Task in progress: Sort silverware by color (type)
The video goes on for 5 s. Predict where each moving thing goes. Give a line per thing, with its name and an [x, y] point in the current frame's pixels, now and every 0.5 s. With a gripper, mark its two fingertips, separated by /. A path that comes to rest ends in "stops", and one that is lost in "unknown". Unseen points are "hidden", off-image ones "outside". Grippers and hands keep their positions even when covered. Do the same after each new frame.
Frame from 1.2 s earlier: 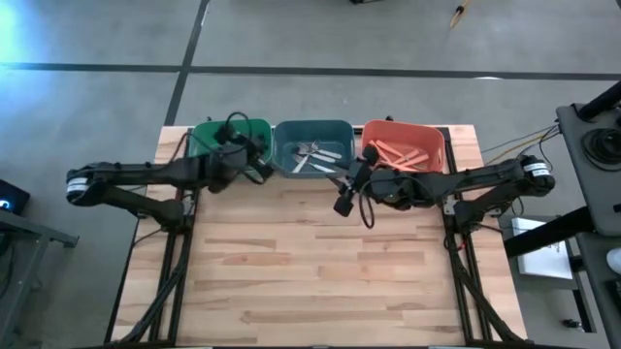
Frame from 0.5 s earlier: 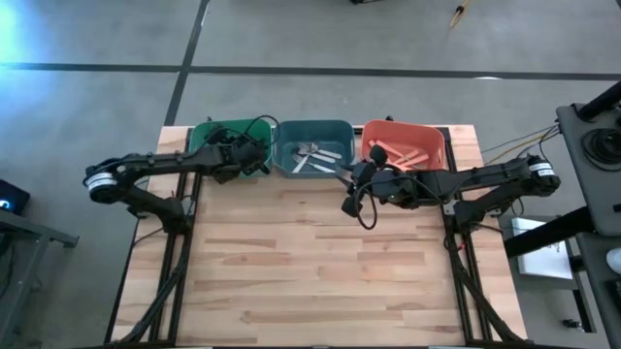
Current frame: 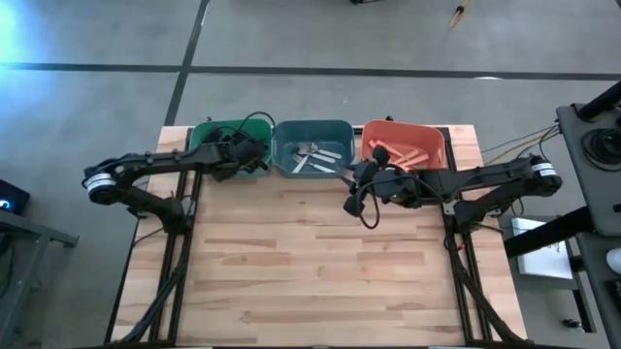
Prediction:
robot's left gripper: [233, 140]/[236, 142] [231, 131]/[238, 133] [261, 154]/[265, 159] [273, 196]/[274, 202] [269, 210]/[270, 216] [263, 213]/[265, 218] [260, 214]/[262, 219] [260, 214]/[262, 219] [259, 208]/[260, 213] [249, 198]/[249, 202] [237, 189]/[236, 193]
robot's right gripper: [340, 175]/[344, 167] [361, 167]/[366, 159] [369, 180]/[373, 174] [365, 197]/[367, 192] [367, 202]/[369, 197] [369, 202]/[371, 199] [372, 199]/[373, 196] [372, 199]/[373, 196] [378, 195]/[379, 193] [383, 194]/[385, 191] [392, 187]/[392, 184]

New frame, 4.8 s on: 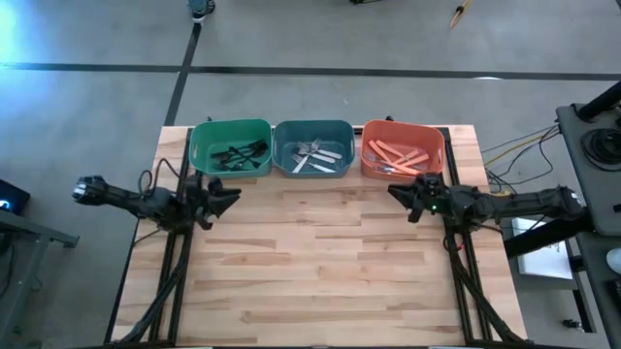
robot's left gripper: [242, 192]/[241, 196] [232, 185]/[229, 189] [233, 186]/[231, 190] [237, 189]/[235, 193] [241, 192]/[240, 196] [245, 194]/[244, 199] [248, 197]/[248, 201] [251, 199]/[250, 203] [252, 200]/[252, 205] stops
robot's right gripper: [388, 190]/[388, 187] [399, 182]/[399, 179] stops

